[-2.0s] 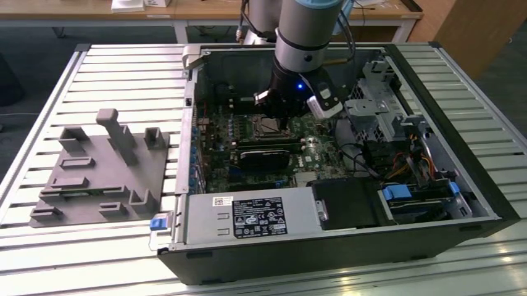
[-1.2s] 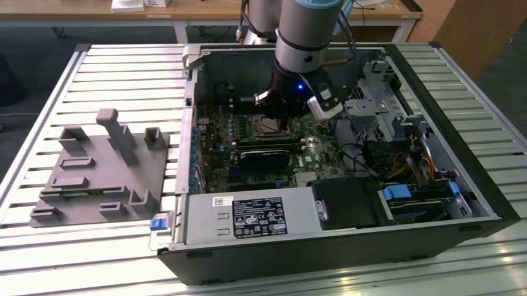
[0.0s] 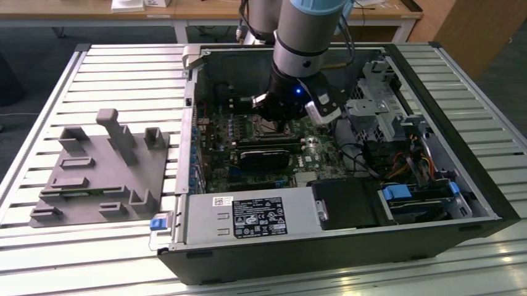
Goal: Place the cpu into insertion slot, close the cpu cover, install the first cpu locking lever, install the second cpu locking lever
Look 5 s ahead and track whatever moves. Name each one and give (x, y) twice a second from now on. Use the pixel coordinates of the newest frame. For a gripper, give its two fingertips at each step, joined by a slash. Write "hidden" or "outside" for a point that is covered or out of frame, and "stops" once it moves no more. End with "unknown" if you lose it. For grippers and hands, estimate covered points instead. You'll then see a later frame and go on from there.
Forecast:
gripper: (279, 133)/(278, 133) (274, 134)/(273, 134) (272, 134)/(271, 134) (270, 133)/(270, 134) (268, 135)/(267, 135) (268, 135)/(267, 135) stops

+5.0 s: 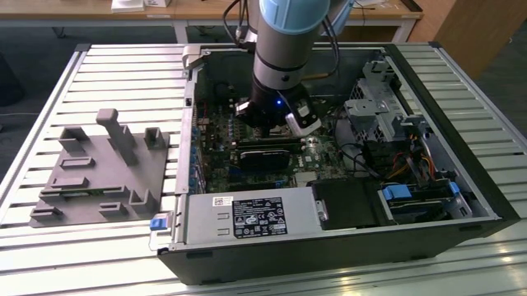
gripper: (265, 138)/(264, 138) (264, 139)/(263, 139) (263, 139)/(263, 139) (263, 141)/(263, 141) (262, 142)/(261, 142) (259, 142)/(258, 142) (257, 143)/(257, 143) stops

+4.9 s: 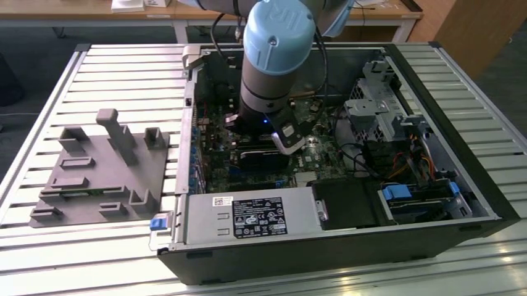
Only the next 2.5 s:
gripper: (255, 142)/(254, 142) (253, 142)/(253, 142) (253, 142)/(253, 142) (253, 139)/(253, 139) (253, 135)/(253, 135) (253, 131)/(253, 131)

